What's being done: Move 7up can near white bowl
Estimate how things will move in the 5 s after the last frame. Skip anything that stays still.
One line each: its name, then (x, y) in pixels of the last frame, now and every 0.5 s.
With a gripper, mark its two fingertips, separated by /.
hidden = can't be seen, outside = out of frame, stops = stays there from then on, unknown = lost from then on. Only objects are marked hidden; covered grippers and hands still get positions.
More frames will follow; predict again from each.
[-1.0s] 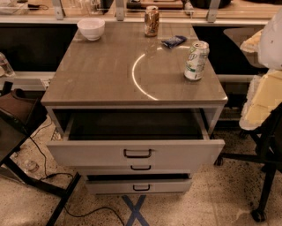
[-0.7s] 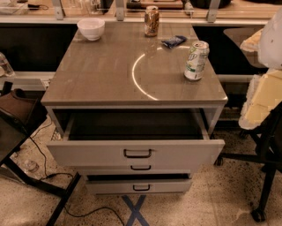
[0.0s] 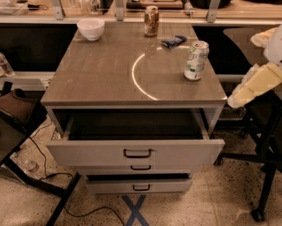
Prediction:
white and green 7up can: (197, 60) (197, 60) (197, 60) (197, 60) (197, 60) (196, 60) (195, 60) (190, 62) (189, 62) (187, 51) (174, 24)
robot gripper: (232, 103)/(253, 40) (227, 84)/(259, 32) (222, 76)/(260, 29) (209, 75)/(243, 39) (197, 73)/(228, 45) (186, 68)/(214, 46) (180, 60)/(201, 42) (181, 55)/(191, 45) (180, 55)/(189, 45) (178, 44)/(188, 34) (165, 17)/(176, 12)

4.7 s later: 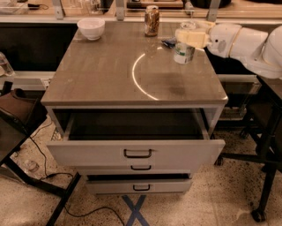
white and green 7up can: (185, 42) (168, 15) (149, 4) (136, 2) (132, 5) (124, 11) (120, 17) (119, 21) (117, 26) (115, 29) (115, 30)
robot gripper: (177, 34)/(187, 24) (160, 8)/(170, 6) (140, 0)/(150, 0) (127, 0)/(137, 0) (121, 0)/(131, 0) (112, 2)/(122, 0) (109, 8)/(119, 3) (107, 13)/(117, 7) (105, 19)/(114, 12) (103, 23)/(111, 16) (102, 23)/(111, 16)

